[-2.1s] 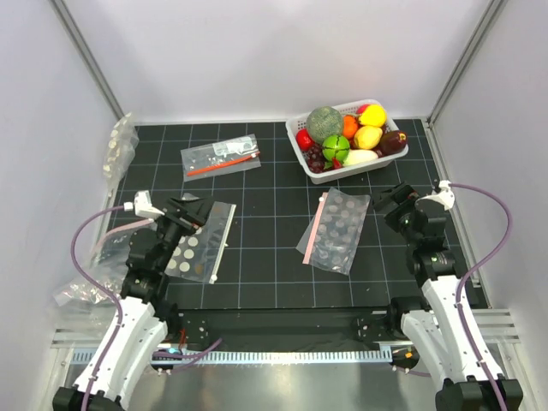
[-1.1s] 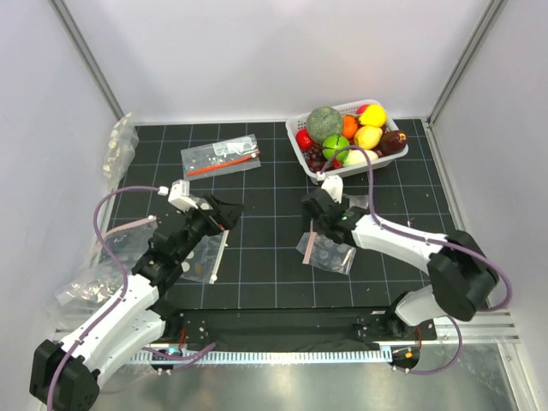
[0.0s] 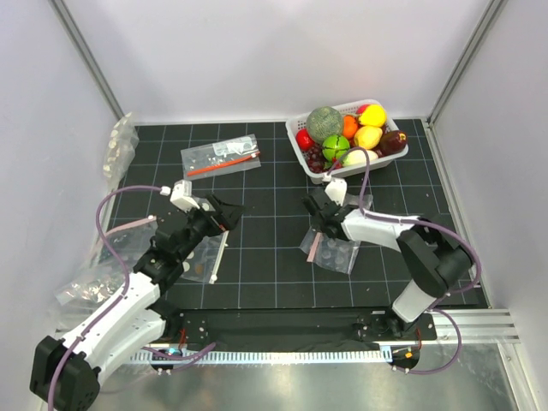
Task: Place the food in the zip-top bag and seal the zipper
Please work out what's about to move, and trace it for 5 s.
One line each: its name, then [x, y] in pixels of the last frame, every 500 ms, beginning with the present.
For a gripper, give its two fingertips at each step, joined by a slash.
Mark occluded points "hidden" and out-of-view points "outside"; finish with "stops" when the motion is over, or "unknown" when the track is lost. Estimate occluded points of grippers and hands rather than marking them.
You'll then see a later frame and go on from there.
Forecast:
dotted bag with pink zipper: [338, 230] [319, 230] [276, 235] [265, 244] [262, 243] [258, 242] [258, 245] [265, 254] [273, 253] [278, 276] [281, 277]
robot's left gripper: [222, 212]/[243, 206] [248, 216]/[270, 215] [255, 211]/[274, 213] [272, 217]/[273, 217] [255, 212]/[256, 212] [254, 215]/[254, 215] [246, 217]/[269, 214] [225, 203]/[249, 206] [243, 210]/[264, 229] [252, 212]/[268, 241] [272, 233]/[273, 235]
robot's right gripper: [323, 223]/[323, 223] [308, 219]/[308, 219] [287, 225]/[287, 225] [275, 242]/[275, 242] [266, 255]/[280, 241] [258, 252]/[274, 236] [270, 237]/[271, 236] [289, 241]/[290, 241] [291, 244]/[291, 244] [292, 263]/[292, 263] [295, 266]/[295, 265]

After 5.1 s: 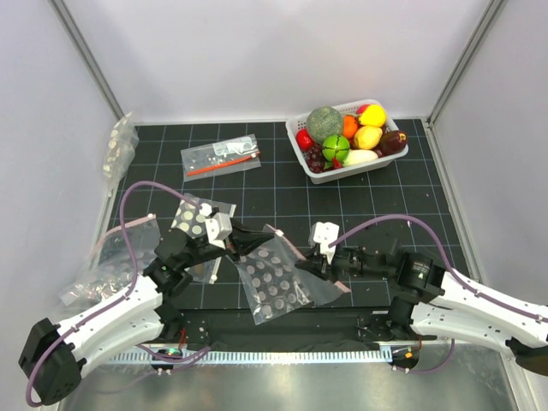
dotted bag with pink zipper: [282, 277] [266, 258] [266, 265] [269, 269] [277, 274] [285, 279] [291, 282] [278, 277] [263, 278] [264, 279] [268, 273]
robot's left gripper: [274, 234]/[274, 234] [278, 234]/[278, 234] [282, 235]/[283, 235] [286, 237]/[286, 237] [289, 237]/[289, 238] [300, 244]/[300, 244] [307, 244]/[307, 244] [289, 236]/[289, 236] [276, 238]/[277, 239] [271, 237]/[271, 237] [270, 233]/[276, 244]
robot's right gripper: [295, 264]/[296, 260] [296, 257]/[308, 233] [284, 258]/[295, 234] [280, 249]/[287, 237] [290, 239]/[292, 236] [294, 241]/[296, 238] [300, 241]/[302, 239] [293, 242]/[295, 239] [283, 244]/[284, 241] [277, 246]/[278, 243] [290, 250]/[291, 247]

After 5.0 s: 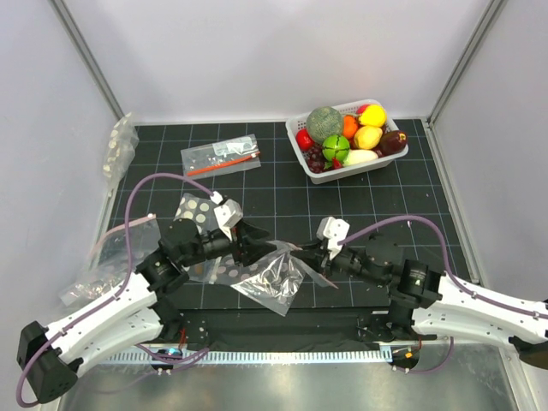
dotted bag with pink zipper: [269, 272] [271, 283] [272, 288] [269, 289] [252, 283] [232, 272] [225, 259] [245, 268] [253, 275] [257, 280] [257, 283]
robot's left gripper: [270, 233]/[276, 245] [283, 246]/[285, 264] [289, 261]/[290, 263] [284, 260]/[284, 260] [263, 246]/[263, 246] [211, 215]/[211, 215] [216, 212]/[216, 212] [262, 241]/[262, 241] [265, 248]/[265, 249] stops
robot's right gripper: [291, 251]/[292, 248] [286, 269]/[286, 266] [287, 270]/[287, 267] [283, 267]/[283, 264] [278, 266]/[279, 263] [277, 265]/[277, 262] [281, 276]/[285, 261] [291, 273]/[297, 253] [299, 256]/[306, 243] [292, 261]/[298, 250] [295, 261]/[300, 249]

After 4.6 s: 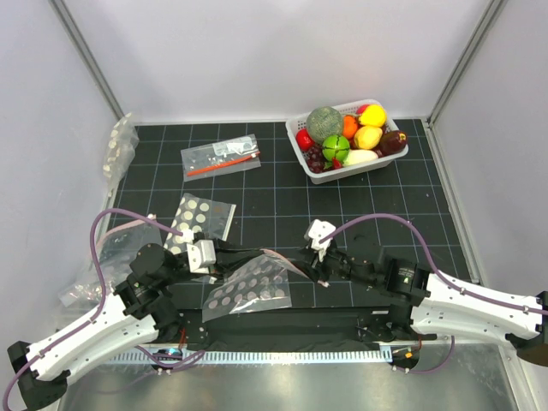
dotted bag with pink zipper: [258, 281] [256, 284] [257, 284] [257, 284] [258, 285] [262, 281] [264, 277] [262, 285] [264, 286] [269, 283] [268, 291]
robot's left gripper: [265, 249]/[265, 250] [265, 251]/[265, 251] [265, 252]/[265, 252] [265, 252]/[266, 252] [266, 253]/[266, 254] [266, 255]/[266, 255] [268, 259]/[268, 259] [272, 264]/[272, 264] [272, 264]/[272, 264] [278, 269]/[278, 270] [276, 268]/[276, 268]

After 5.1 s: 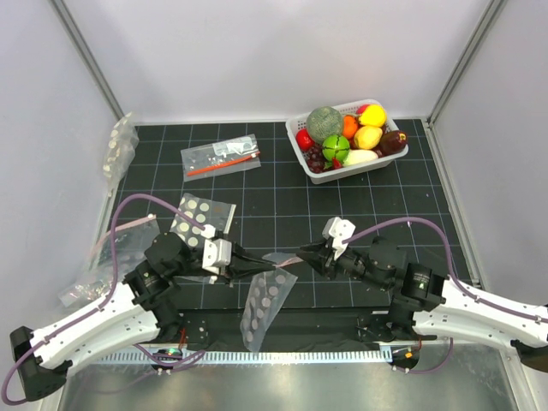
dotted bag with pink zipper: [267, 294] [261, 288] [262, 290] [263, 288] [266, 287] [264, 289] [261, 290] [261, 293] [263, 294] [270, 281] [296, 204]
robot's left gripper: [276, 266]/[276, 266] [275, 259]/[275, 259] [274, 260]/[274, 260] [273, 263]/[273, 263] [273, 268]/[273, 268] [273, 261]/[273, 261] [273, 261]/[273, 261] [273, 261]/[273, 262] [273, 263]/[273, 264] [272, 244]/[274, 250] [272, 190]/[290, 204]
robot's right gripper: [296, 253]/[299, 247] [293, 258]/[296, 251] [294, 265]/[296, 257] [292, 263]/[294, 257] [294, 258]/[296, 254] [298, 260]/[300, 254] [294, 266]/[295, 261] [294, 267]/[295, 261] [292, 264]/[293, 261] [292, 250]/[292, 250] [316, 195]/[316, 195]

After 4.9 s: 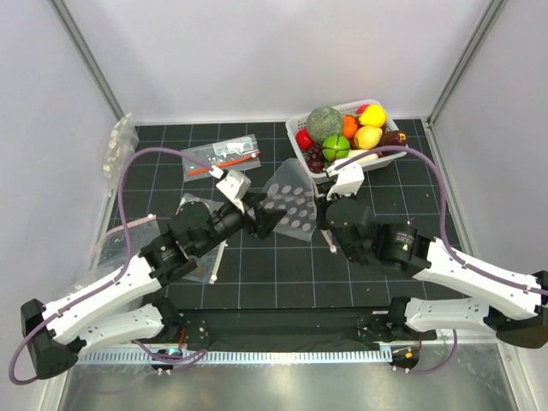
dotted bag with pink zipper: [295, 204] [300, 206] [296, 206] [299, 211] [285, 197] [276, 196] [263, 197] [251, 198] [269, 204] [284, 210] [288, 216]
robot's left gripper: [268, 195]/[286, 210] [276, 204]/[298, 216] [288, 209]/[305, 221] [300, 216]/[303, 218] [276, 203]/[277, 203] [258, 198]/[258, 199] [259, 196]/[259, 196] [265, 206]/[265, 206] [265, 209]/[266, 209] [261, 205]/[261, 205] [260, 203]/[283, 212]
robot's right gripper: [316, 197]/[316, 197] [308, 206]/[308, 206] [308, 208]/[308, 208] [305, 210]/[305, 210] [324, 206]/[324, 206] [331, 199]/[331, 199] [311, 205]/[313, 205] [281, 218]/[297, 214] [295, 211]/[312, 210] [306, 208]/[309, 208] [303, 211]/[303, 211]

